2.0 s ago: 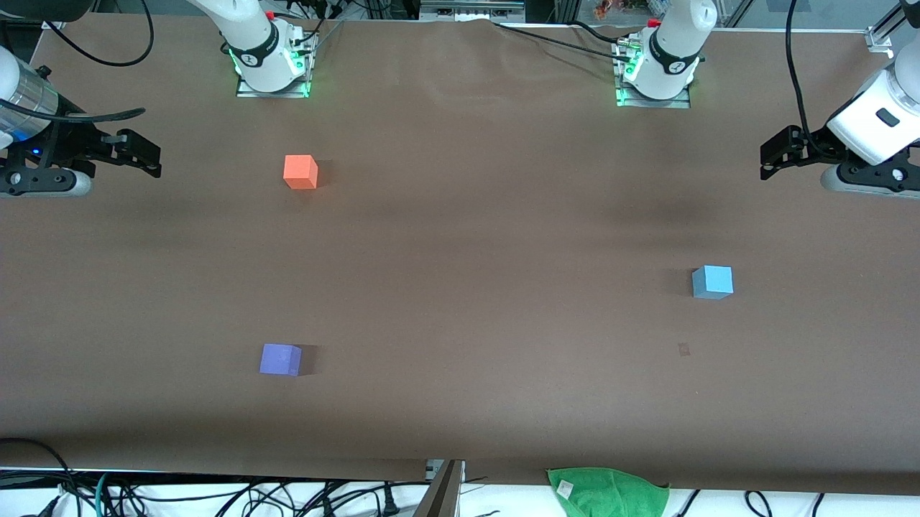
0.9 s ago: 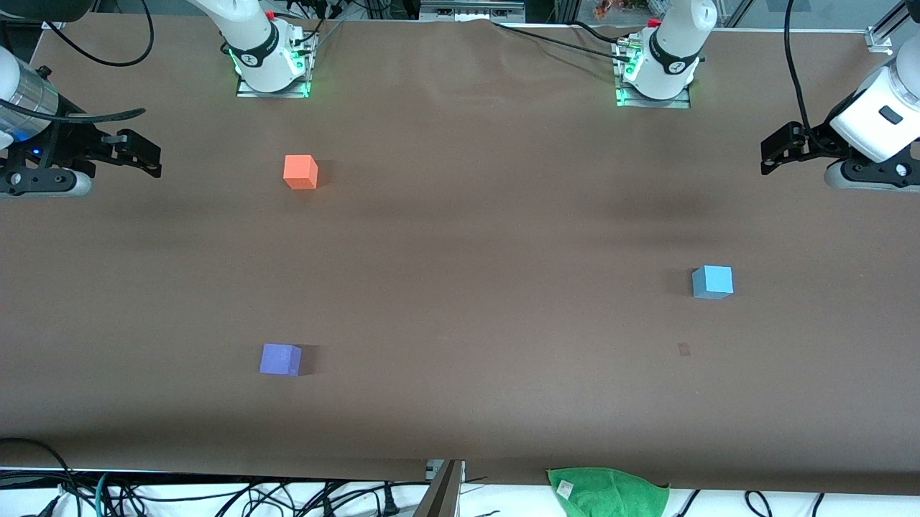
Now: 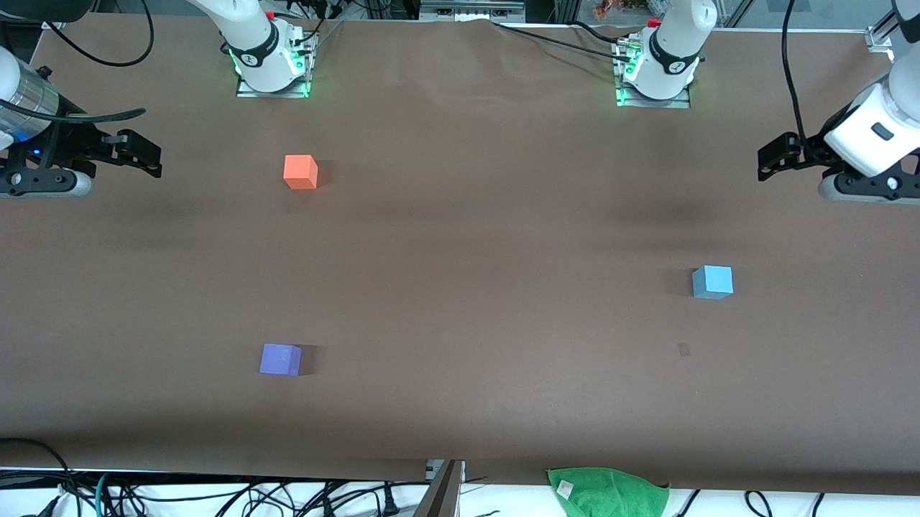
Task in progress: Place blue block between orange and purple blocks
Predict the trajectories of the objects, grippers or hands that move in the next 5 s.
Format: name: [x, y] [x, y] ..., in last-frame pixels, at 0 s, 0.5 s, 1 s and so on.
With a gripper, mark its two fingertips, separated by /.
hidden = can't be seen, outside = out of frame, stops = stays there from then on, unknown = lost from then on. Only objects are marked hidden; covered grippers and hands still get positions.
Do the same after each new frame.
light blue block: [713, 281] [713, 281] [713, 281] [713, 281] [713, 281] [713, 281] [726, 280] [644, 265] hidden hidden hidden
robot's left gripper: [762, 175]/[821, 179] [745, 220]/[798, 222] [719, 272]/[764, 276] [688, 274]/[727, 281] [699, 275]/[738, 281] [693, 283]/[725, 287] [712, 280]/[736, 284] [641, 263]/[667, 268] [504, 244]/[528, 246] [468, 244]/[490, 245] [456, 243]/[484, 244]
robot's right gripper: [97, 172]/[156, 172] [97, 172]/[157, 172] [99, 173]/[159, 173] [100, 174]/[159, 173] [100, 174]/[159, 173] [100, 174]/[159, 173] [100, 174]/[159, 174] [96, 195]/[154, 196] [130, 230]/[182, 224] [160, 230]/[207, 224] [200, 222]/[247, 221]

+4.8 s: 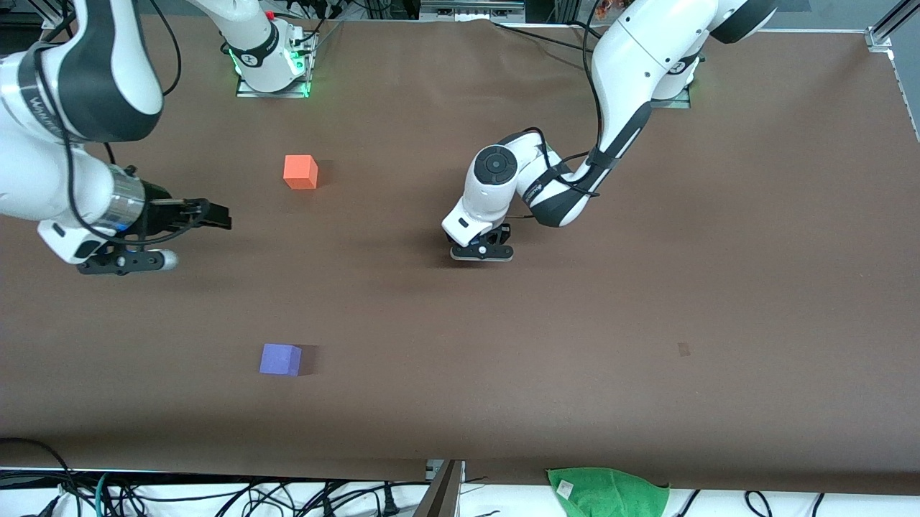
light blue block: hidden hidden hidden [471, 243] [471, 243] [471, 243] [471, 243] [467, 248] [384, 279] [349, 279] [320, 275]
robot's left gripper: [461, 243]/[484, 243] [449, 246]/[486, 248] [489, 230]/[534, 228] [585, 222]/[638, 220] [714, 211]/[772, 207] [747, 211]/[802, 205] [768, 210]/[823, 207] [763, 203]/[817, 200] stops
robot's right gripper: [181, 226]/[228, 223] [218, 218]/[266, 218] [229, 218]/[277, 219] [301, 207]/[347, 210] [415, 222]/[455, 227] [457, 239]/[495, 244] [456, 239]/[492, 242] [461, 247]/[483, 249] [377, 274]/[401, 273] [274, 271]/[297, 269] [273, 269]/[295, 268]

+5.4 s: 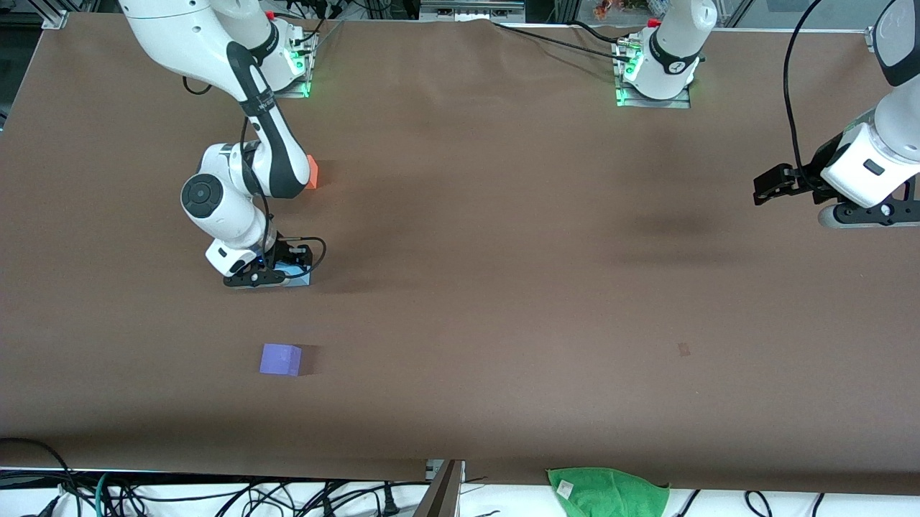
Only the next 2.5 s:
robot's right gripper: [281, 269]/[303, 267] [278, 270]/[306, 269] [272, 270]/[310, 266] [211, 231]/[255, 223] [148, 188]/[200, 180] [105, 174]/[158, 167]

